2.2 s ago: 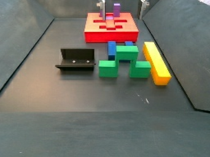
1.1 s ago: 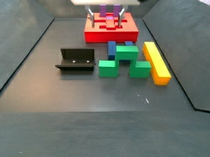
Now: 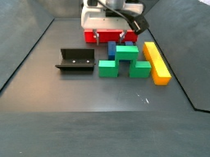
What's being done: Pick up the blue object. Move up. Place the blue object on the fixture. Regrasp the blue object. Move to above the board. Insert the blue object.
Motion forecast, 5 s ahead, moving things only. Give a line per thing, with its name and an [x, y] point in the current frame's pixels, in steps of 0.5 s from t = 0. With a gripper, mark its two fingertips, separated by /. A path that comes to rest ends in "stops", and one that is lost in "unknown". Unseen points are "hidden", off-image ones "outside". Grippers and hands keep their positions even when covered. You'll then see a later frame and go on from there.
blue U-shaped block: [121, 51] [121, 51] [120, 51] [121, 51] [122, 47] [124, 42] [119, 40] [106, 36] [95, 34] [89, 32] [82, 31]
gripper: [98, 43]/[118, 44] [102, 46]/[114, 46] [104, 46]/[113, 46] [105, 46]/[113, 46] [106, 46]/[115, 46] [106, 35]/[116, 35] [103, 33]/[112, 34] [90, 28]/[100, 29] [79, 27]/[90, 28] [68, 26]/[79, 28] [63, 22]/[75, 22]

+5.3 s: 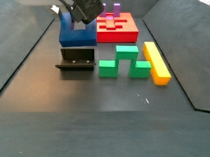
blue U-shaped block: [78, 30] [76, 31] [75, 42] [72, 48] [73, 50] [74, 50] stops
gripper: [61, 20]/[73, 20] [59, 21]/[70, 21] [57, 28]/[68, 29] [55, 36]/[67, 37] [56, 39]/[67, 39] [54, 40]/[73, 40] [52, 40]/[76, 40] [46, 25]/[72, 22] [44, 15]/[71, 10] [37, 13]/[64, 11] [31, 13]/[59, 16]

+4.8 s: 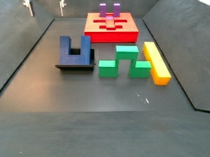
gripper: [32, 14]/[60, 15] [34, 14]/[60, 17] [41, 27]/[66, 28] [43, 31]/[67, 32] [47, 34]/[71, 34] [53, 39]/[77, 40] [52, 42]/[75, 43] [51, 44]/[74, 45] [59, 44]/[69, 44] stops

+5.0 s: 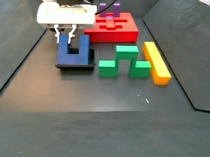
blue U-shaped block: [74, 50] [66, 22] [60, 0] hidden hidden hidden hidden [107, 0] [102, 3] [109, 10] [111, 11]
gripper: [59, 44]/[69, 44] [52, 20]/[63, 20] outside outside outside outside outside outside outside [93, 4]/[102, 4] [96, 5]/[105, 5]

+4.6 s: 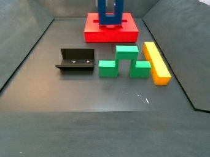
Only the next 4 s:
blue U-shaped block: [111, 11] [111, 12] [109, 14] [110, 14] [112, 16] [113, 17] [112, 18] [112, 21] [111, 25]
gripper: [96, 5]/[105, 5] [95, 5]/[104, 5] [96, 7]/[105, 7] [96, 7]/[105, 8] [99, 9]/[108, 10] [100, 8]/[109, 9] [100, 9]/[108, 10] [99, 14]/[107, 15] [97, 20]/[106, 20]

